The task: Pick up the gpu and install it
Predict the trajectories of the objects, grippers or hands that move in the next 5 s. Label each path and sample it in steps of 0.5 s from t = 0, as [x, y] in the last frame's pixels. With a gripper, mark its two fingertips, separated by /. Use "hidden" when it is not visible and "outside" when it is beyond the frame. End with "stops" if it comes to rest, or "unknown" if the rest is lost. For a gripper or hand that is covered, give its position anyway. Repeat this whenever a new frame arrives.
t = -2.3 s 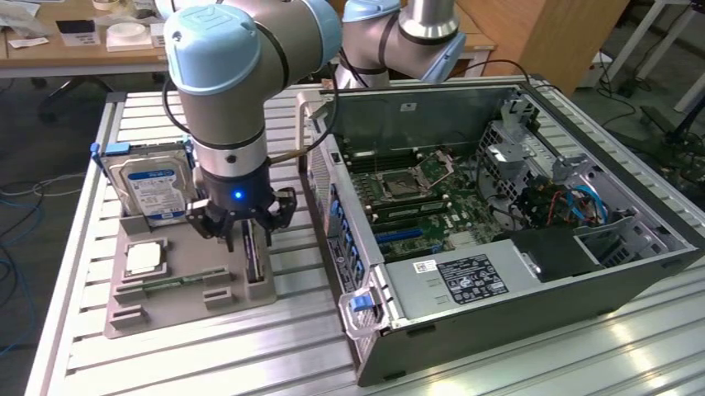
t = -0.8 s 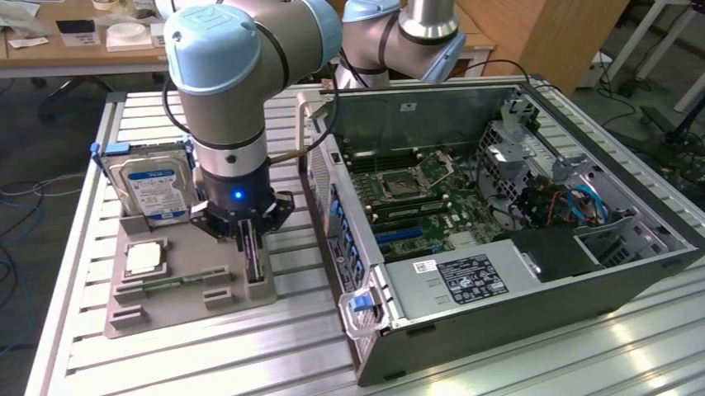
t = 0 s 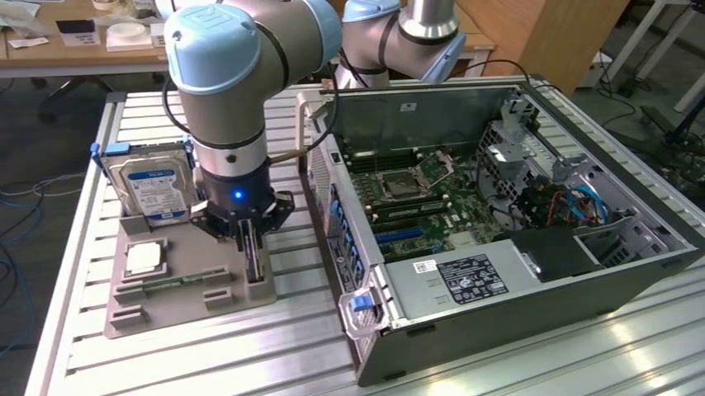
graphics card: [251, 242] [251, 242] [251, 242] [251, 242] [251, 242] [251, 242] [250, 238] [249, 232] [247, 225] [246, 217] [244, 209]
gripper: [258, 245]/[241, 248] [258, 245]/[241, 248] [257, 245]/[244, 247] [258, 245]/[245, 247] [258, 245]/[245, 247] [258, 245]/[245, 247] [257, 243]/[244, 245] [256, 236]/[243, 238] [255, 229]/[242, 230] [254, 222]/[241, 224] [253, 214]/[239, 216]

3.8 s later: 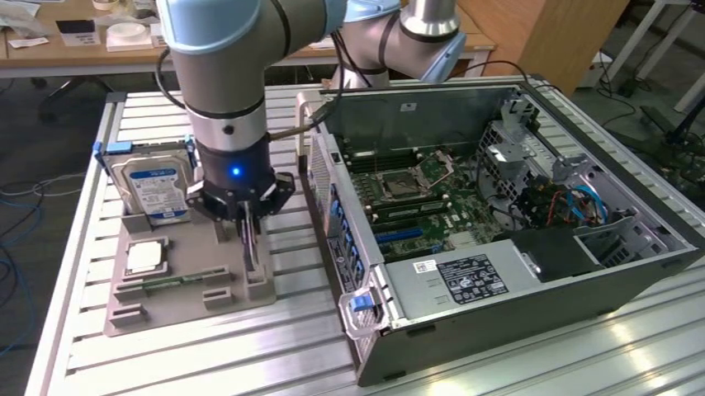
graphics card: [248, 229] [246, 220] [245, 212] [244, 204] [242, 195] [240, 182] [238, 170] [236, 158] [234, 144] [235, 133] [248, 131]
gripper: [256, 231]/[242, 233] [255, 224]/[241, 226] [254, 217]/[240, 219] [253, 208]/[238, 210] [251, 199]/[236, 201] [250, 188]/[235, 190] [248, 175]/[232, 177] [247, 164]/[230, 165] [245, 152]/[228, 153] [244, 141]/[226, 143] [248, 139]/[231, 141]

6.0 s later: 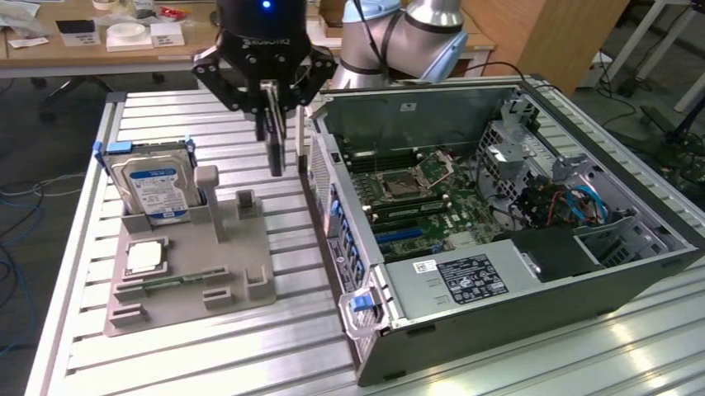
graphics card: [273, 126] [289, 125] [304, 124] [314, 122] [331, 121] [349, 120] [367, 118] [382, 116] [396, 115] [407, 115] [419, 114]
gripper: [279, 136]/[262, 138] [294, 135]/[277, 136] [306, 134]/[290, 136] [315, 134]/[299, 135] [328, 133]/[313, 134] [345, 131]/[331, 132] [363, 129]/[348, 131] [378, 128]/[364, 129] [391, 127]/[377, 128] [401, 126]/[387, 127] [409, 125]/[396, 126]

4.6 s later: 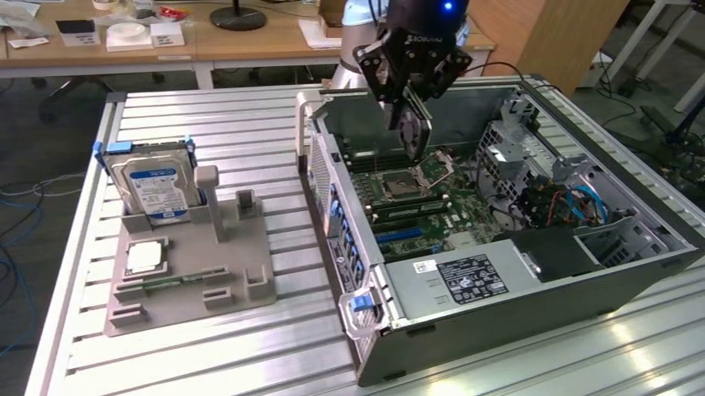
graphics card: [410, 114] [421, 114] [432, 113] [443, 112] [454, 111] [463, 110] [472, 110] [481, 109] stops
gripper: [403, 126]/[389, 127] [412, 125]/[398, 126] [423, 124]/[410, 125] [434, 123]/[421, 124] [444, 122]/[431, 123] [453, 121]/[441, 122] [463, 120]/[451, 121] [473, 120]/[461, 121] stops

